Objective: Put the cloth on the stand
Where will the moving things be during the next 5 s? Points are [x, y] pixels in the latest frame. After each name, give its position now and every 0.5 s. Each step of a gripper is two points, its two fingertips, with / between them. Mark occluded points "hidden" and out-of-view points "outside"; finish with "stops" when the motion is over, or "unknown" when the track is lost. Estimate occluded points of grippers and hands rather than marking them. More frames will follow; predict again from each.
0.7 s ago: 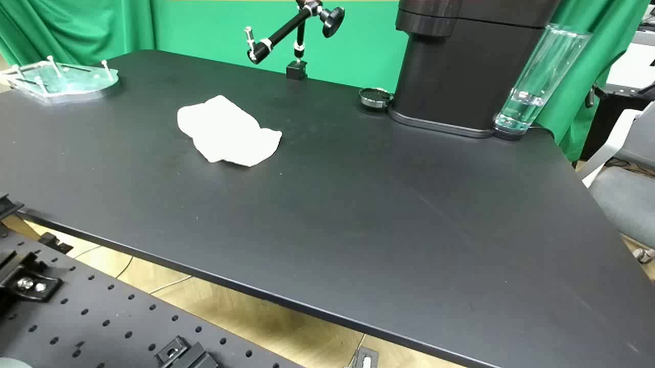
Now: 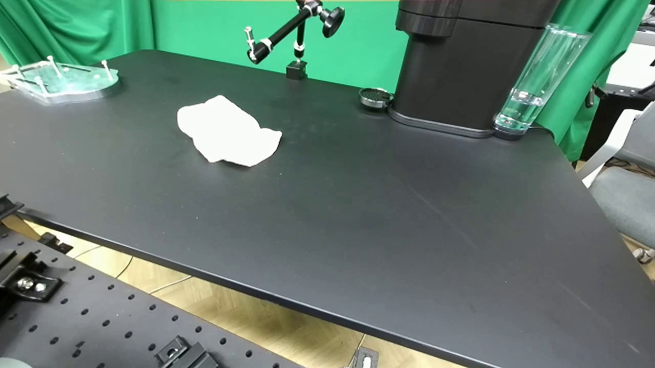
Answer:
gripper: outside outside outside [97, 7]/[25, 2] [84, 66]/[27, 68] [108, 76]/[56, 84] [170, 94]/[132, 110] [189, 143]/[156, 157] [189, 148]/[157, 161] [198, 126]/[166, 135] [229, 99]/[195, 103]

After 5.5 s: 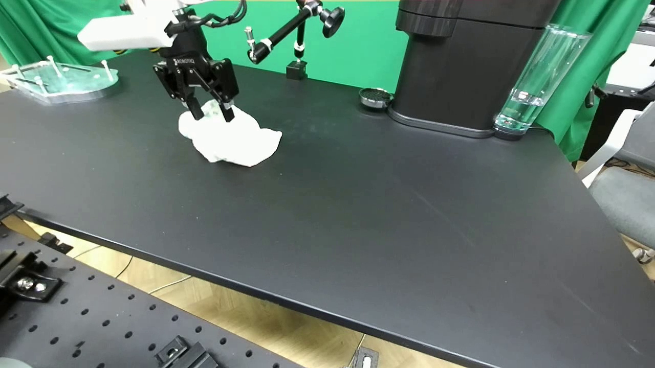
white cloth: [228, 134] [227, 132] [217, 108] [219, 61] [244, 24] [257, 19] [264, 38] [260, 49] [255, 61] [254, 77] [254, 80]
gripper: [230, 119]/[200, 117] [214, 121]/[204, 120] [200, 90]/[200, 90] [208, 6]/[208, 6] outside outside outside [248, 4]/[248, 4] [241, 10]/[240, 11] [249, 9]/[236, 17] [227, 3]/[201, 20]

